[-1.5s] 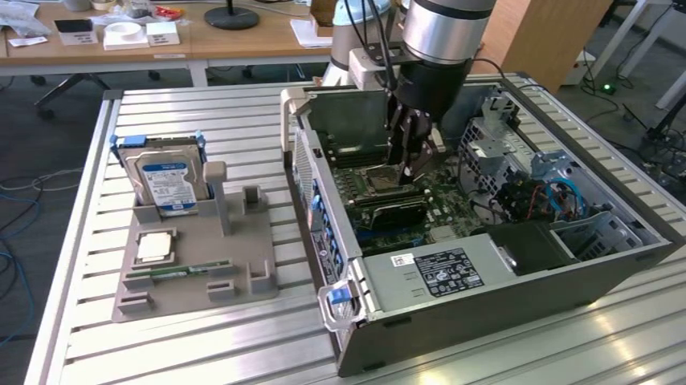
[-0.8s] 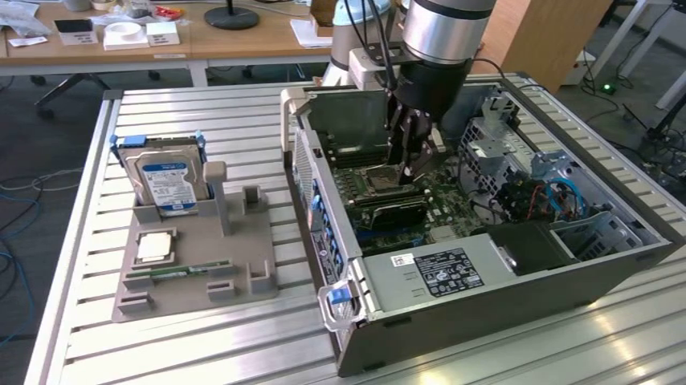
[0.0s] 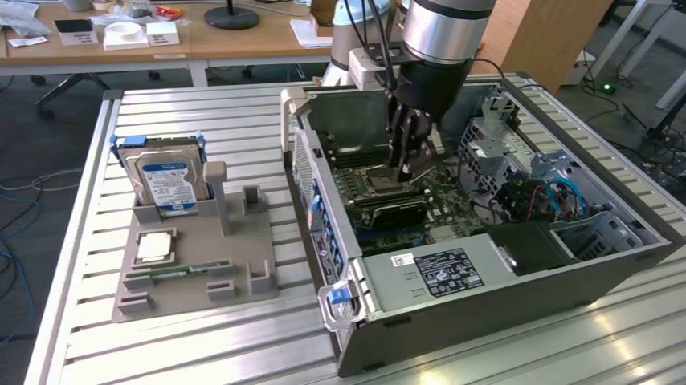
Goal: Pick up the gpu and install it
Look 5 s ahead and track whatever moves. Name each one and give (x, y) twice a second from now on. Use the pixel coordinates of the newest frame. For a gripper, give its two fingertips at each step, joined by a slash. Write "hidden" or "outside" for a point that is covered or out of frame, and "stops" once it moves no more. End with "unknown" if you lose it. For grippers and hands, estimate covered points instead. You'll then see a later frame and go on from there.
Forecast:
gripper: (393, 167)/(401, 182) (395, 172)/(398, 177) (397, 175)/(397, 175) (397, 175)/(397, 175) (397, 175)/(397, 175) (398, 178)/(398, 178) stops

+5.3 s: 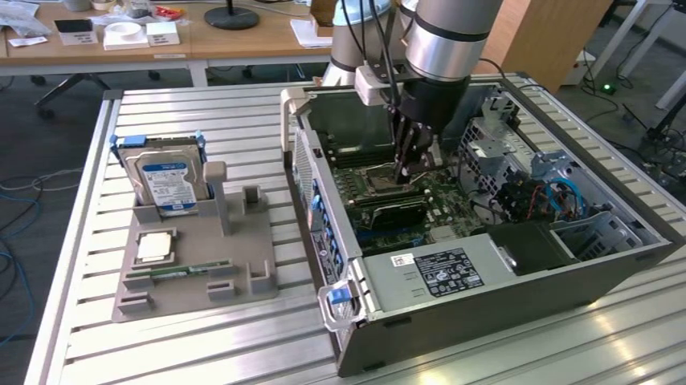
gripper: (399, 182)/(399, 182) (398, 184)/(399, 185) (398, 186)/(398, 186) (398, 188)/(398, 188) (398, 189)/(398, 190) (396, 192)/(396, 193) (393, 195)/(394, 195) (392, 198)/(392, 198) stops

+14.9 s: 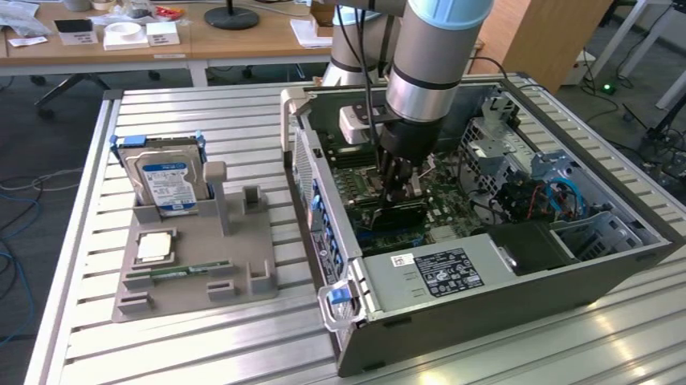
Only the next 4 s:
gripper: (385, 206)/(385, 206) (386, 203)/(386, 204) (388, 200)/(388, 200) (390, 197)/(390, 197) (392, 192)/(392, 193) (394, 186)/(394, 186) (396, 177)/(396, 178) (398, 170)/(398, 170) (398, 169)/(398, 170)

